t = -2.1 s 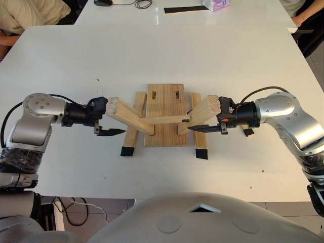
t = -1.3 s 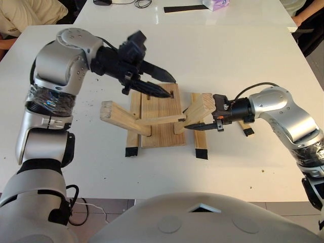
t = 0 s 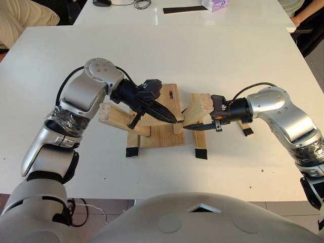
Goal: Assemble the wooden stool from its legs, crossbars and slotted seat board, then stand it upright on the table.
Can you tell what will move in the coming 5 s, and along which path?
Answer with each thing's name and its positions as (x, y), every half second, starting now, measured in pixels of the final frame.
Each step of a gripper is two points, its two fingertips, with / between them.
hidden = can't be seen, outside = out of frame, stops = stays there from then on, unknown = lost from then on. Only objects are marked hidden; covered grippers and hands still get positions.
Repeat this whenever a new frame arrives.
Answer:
wooden stool seat with two legs and crossbar: (159, 115) (158, 115) (166, 115) (167, 115) (168, 114) (169, 113) (170, 111) (172, 108) stops
slotted wooden leg with black tip: (134, 124) (134, 124) (138, 122) (137, 122) (137, 122) (137, 122) (137, 122) (137, 122) (137, 123) (132, 119) (122, 117)
slotted wooden leg with black tip: (199, 126) (199, 126) (202, 126) (202, 126) (202, 126) (201, 126) (201, 126) (201, 126) (200, 126) (201, 126) (226, 123)
left gripper: (177, 121)/(176, 123) (195, 0)/(191, 3) (98, 113)/(99, 119) (111, 114)/(113, 121) (125, 116)/(127, 123) (135, 118)/(138, 126) (137, 119)/(139, 126) (135, 116)/(136, 123) (143, 120)/(145, 126) (136, 118)/(138, 124) (124, 117)/(127, 122)
right gripper: (181, 112)/(183, 128) (181, 112)/(182, 127) (187, 113)/(188, 129) (188, 112)/(189, 128) (189, 111)/(189, 127) (190, 110)/(190, 125) (193, 109)/(194, 124) (201, 107)/(200, 123) (210, 105)/(205, 121) (202, 118)/(198, 133) (227, 116)/(222, 131)

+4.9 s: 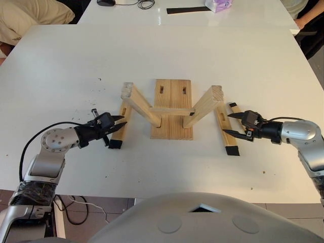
wooden stool seat with two legs and crossbar: (172, 108) (172, 108) (186, 110) (186, 109) (180, 110) (177, 111) (176, 111) (171, 103) (174, 104) (180, 107) (177, 107)
left gripper: (125, 117)/(127, 122) (123, 115)/(126, 120) (162, 110)/(165, 116) (182, 114)/(184, 120) (180, 105)/(182, 111) (155, 72)/(158, 79) (151, 88)/(151, 94) (150, 110)/(149, 116) (147, 119)/(147, 125) (144, 124)/(145, 130) (150, 130)/(152, 136)
right gripper: (227, 115)/(222, 130) (228, 117)/(223, 132) (209, 134)/(208, 150) (203, 128)/(201, 143) (204, 112)/(201, 127) (207, 130)/(207, 148) (192, 144)/(191, 161) (193, 122)/(188, 135) (201, 115)/(194, 129) (208, 115)/(201, 130) (202, 114)/(198, 128)

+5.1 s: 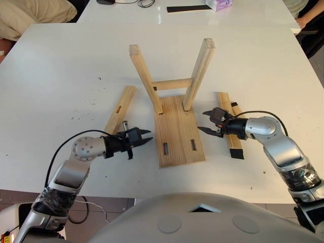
short wooden crossbar with black ends: (243, 119) (243, 119) (243, 119) (243, 119) (243, 117) (245, 73) (219, 70) (197, 90) (192, 95) (191, 100) (188, 103)
left gripper: (151, 132)/(153, 138) (149, 116)/(152, 121) (144, 109)/(148, 114) (143, 108)/(147, 113) (142, 107)/(146, 112) (137, 87)/(143, 92) (163, 77)/(170, 87) (183, 82)/(191, 98) (185, 88)/(192, 106) (187, 93)/(194, 110) (190, 97)/(196, 114)
right gripper: (202, 113)/(197, 127) (221, 97)/(213, 111) (246, 110)/(235, 119) (253, 120)/(241, 128) (253, 121)/(245, 126) (254, 84)/(247, 90) (235, 82)/(234, 96) (214, 100)/(217, 117) (206, 103)/(209, 119) (202, 107)/(204, 123) (198, 107)/(200, 122)

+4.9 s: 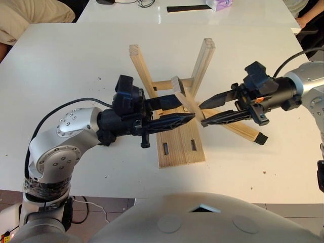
slotted wooden leg with black tip: (117, 116) (117, 116) (117, 116) (117, 116) (117, 116) (117, 116) (120, 116) (125, 116) stops
short wooden crossbar with black ends: (189, 102) (186, 107) (183, 108) (178, 107) (148, 104) (97, 102) (87, 110) (104, 127) (107, 118) (109, 109) (112, 103)
left gripper: (189, 98)/(195, 115) (192, 92)/(196, 108) (193, 96)/(197, 111) (192, 98)/(196, 112) (160, 94)/(164, 106) (107, 94)/(112, 103) (96, 103)/(101, 112) (114, 120)/(117, 128) (116, 111)/(118, 120) (118, 103)/(120, 112) (120, 97)/(122, 106)
right gripper: (199, 106)/(201, 122) (196, 109)/(198, 124) (192, 110)/(195, 124) (189, 109)/(192, 123) (199, 99)/(200, 114) (217, 95)/(214, 110) (218, 99)/(213, 113) (219, 99)/(214, 113) (216, 100)/(212, 114) (214, 101)/(209, 115) (211, 102)/(207, 116)

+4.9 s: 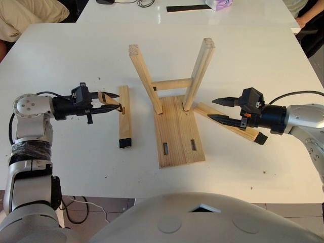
slotted wooden leg with black tip: (125, 116) (127, 116) (127, 125) (132, 123) (137, 136) (136, 134) (132, 129) stops
short wooden crossbar with black ends: (111, 102) (115, 104) (117, 110) (121, 110) (125, 122) (127, 119) (120, 114) stops
left gripper: (119, 96)/(121, 106) (124, 98)/(125, 108) (127, 105)/(128, 114) (130, 103)/(133, 111) (134, 117)/(137, 126) (130, 118)/(136, 131) (116, 104)/(129, 125) (112, 91)/(122, 113) (117, 78)/(127, 97) (122, 65)/(133, 80) (129, 71)/(140, 83)
right gripper: (212, 101)/(207, 115) (210, 104)/(205, 117) (210, 104)/(205, 118) (209, 106)/(205, 119) (210, 107)/(206, 121) (210, 107)/(206, 121) (211, 107)/(208, 121) (213, 106)/(210, 120) (212, 106)/(209, 121) stops

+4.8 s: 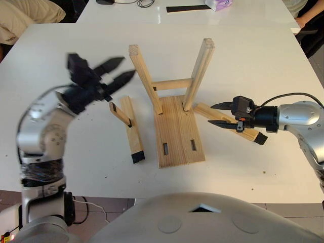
slotted wooden leg with black tip: (132, 129) (132, 129) (132, 129) (129, 128) (122, 126) (120, 126) (120, 126) (104, 80) (116, 30) (166, 28) (196, 47)
short wooden crossbar with black ends: (120, 114) (123, 114) (126, 114) (123, 113) (113, 111) (110, 110) (109, 109) (79, 65) hidden (121, 2) (119, 17)
left gripper: (125, 58)/(136, 70) (134, 91)/(145, 103) (144, 125)/(153, 137) (139, 139)/(149, 151) (114, 122)/(125, 136) (110, 123)/(122, 133) (110, 129)/(123, 134) (93, 91)/(109, 93) (106, 37)/(125, 49) (145, 43)/(163, 68) (164, 72)/(177, 98)
right gripper: (210, 107)/(207, 121) (211, 110)/(208, 124) (212, 113)/(209, 127) (214, 116)/(211, 129) (218, 118)/(214, 131) (220, 120)/(215, 133) (221, 122)/(215, 134) (220, 111)/(215, 124) (220, 64)/(216, 86) (205, 39)/(211, 72) (187, 36)/(197, 72)

